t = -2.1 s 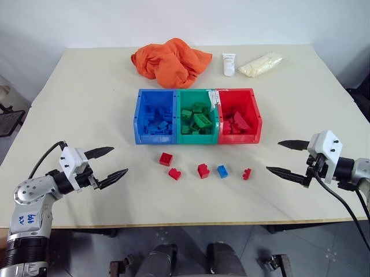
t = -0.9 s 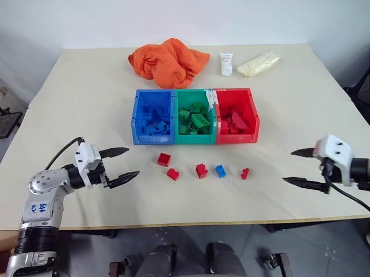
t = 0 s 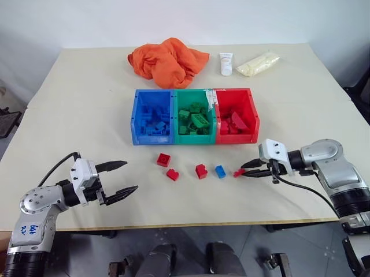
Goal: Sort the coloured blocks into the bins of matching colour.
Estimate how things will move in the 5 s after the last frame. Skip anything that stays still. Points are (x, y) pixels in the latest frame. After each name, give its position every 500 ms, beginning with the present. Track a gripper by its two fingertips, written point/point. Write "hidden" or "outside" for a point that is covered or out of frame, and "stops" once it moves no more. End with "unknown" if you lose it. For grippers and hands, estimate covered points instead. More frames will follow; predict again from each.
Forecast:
small narrow red block: (239, 173) (227, 168) (227, 168) (227, 168) (228, 155) (235, 100) (230, 107) (225, 113) (223, 117) stops
blue block: (220, 171) (220, 171) (220, 171) (220, 171) (217, 167) (217, 167) (217, 167) (216, 166) (216, 167) (216, 166) (203, 149)
left gripper: (127, 162)/(138, 186) (131, 159)/(142, 183) (130, 160)/(141, 184) (129, 161)/(140, 184) (129, 159)/(141, 182) (134, 152)/(145, 175) (134, 152)/(145, 175) (135, 151)/(145, 175) (135, 152)/(145, 175) (133, 155)/(144, 179) (132, 154)/(144, 178)
right gripper: (240, 167)/(241, 174) (244, 162)/(244, 164) (234, 158)/(234, 172) (223, 157)/(224, 177) (226, 150)/(224, 161) (236, 92)/(230, 106) (248, 116)/(243, 134) (260, 140)/(256, 163) (240, 156)/(239, 182) (213, 158)/(213, 179) (202, 144)/(199, 156)

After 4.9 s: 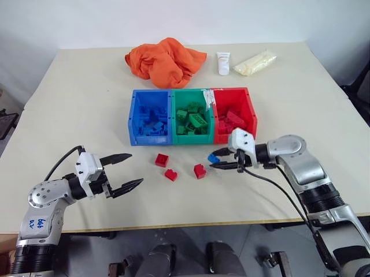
small narrow red block: (223, 117) hidden hidden (212, 117) (219, 117) (216, 117) (216, 117) (215, 117) (214, 117) (216, 117) (220, 117)
blue block: (213, 159) (163, 112) (144, 120) (140, 125) (147, 125) (145, 125) (144, 125) (143, 125) (142, 125) (144, 125) (149, 124)
tall red block: (199, 171) (194, 171) (191, 171) (192, 171) (196, 171) (195, 169) (195, 164) (227, 102) (226, 108) (228, 109) (233, 110)
red studded block: (171, 175) (166, 176) (163, 177) (164, 176) (168, 175) (167, 175) (166, 175) (166, 176) (164, 176) (166, 175) (169, 175)
square red block: (162, 160) (156, 162) (153, 162) (153, 162) (158, 161) (157, 161) (157, 161) (156, 161) (155, 162) (156, 161) (159, 161)
left gripper: (132, 155)/(144, 179) (133, 151)/(145, 175) (135, 151)/(146, 175) (135, 151)/(147, 175) (137, 149)/(147, 173) (137, 149)/(147, 173) (137, 151)/(147, 175) (139, 150)/(149, 175) (136, 151)/(147, 175) (118, 168)/(130, 191) (148, 168)/(159, 192)
right gripper: (212, 154)/(209, 166) (163, 106)/(159, 119) (153, 93)/(146, 117) (197, 129)/(197, 158) (230, 156)/(231, 183) (204, 159)/(205, 181) (188, 160)/(188, 172) (228, 91)/(218, 108) (232, 93)/(223, 119) (243, 139)/(244, 166) (239, 138)/(240, 165)

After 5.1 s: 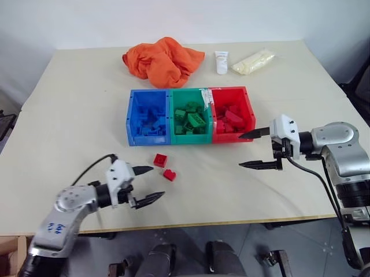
small narrow red block: (221, 117) (223, 117) (226, 118) (228, 118) hidden hidden (223, 118) stops
blue block: (150, 124) (152, 124) (156, 123) (159, 123) (160, 123) hidden (151, 124) stops
tall red block: (234, 110) (235, 110) (239, 110) (242, 111) hidden (238, 110) stops
red studded block: (169, 175) (177, 167) (188, 157) (205, 139) (237, 103) (229, 111) (225, 110) stops
square red block: (160, 160) hidden hidden hidden hidden hidden (163, 155) (162, 155) (162, 155) (163, 155) (172, 152)
left gripper: (154, 168)/(165, 192) (172, 160)/(183, 180) (186, 151)/(196, 165) (205, 133)/(215, 144) (238, 91)/(249, 106) (215, 99)/(230, 121) (154, 149)/(162, 173) (133, 157)/(143, 180) (141, 154)/(152, 175) (160, 150)/(171, 167) (170, 147)/(178, 158)
right gripper: (238, 137)/(239, 164) (245, 134)/(241, 161) (252, 129)/(245, 156) (263, 127)/(251, 153) (279, 133)/(262, 157) (273, 127)/(257, 151) (255, 124)/(245, 149) (250, 123)/(240, 149) (251, 126)/(242, 152) (255, 129)/(245, 154) (260, 131)/(249, 155)

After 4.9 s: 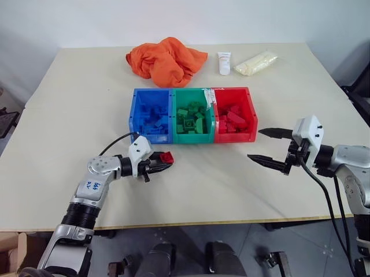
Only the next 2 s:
square red block: (166, 158) (192, 125) (206, 114) (218, 111) (230, 107)
left gripper: (165, 154)/(173, 164) (190, 120)/(198, 133) (189, 111)/(198, 127) (183, 109)/(190, 129) (176, 108)/(183, 131)
right gripper: (258, 131)/(247, 155) (269, 132)/(256, 156) (270, 131)/(257, 155) (268, 130)/(257, 155) (267, 129)/(256, 154)

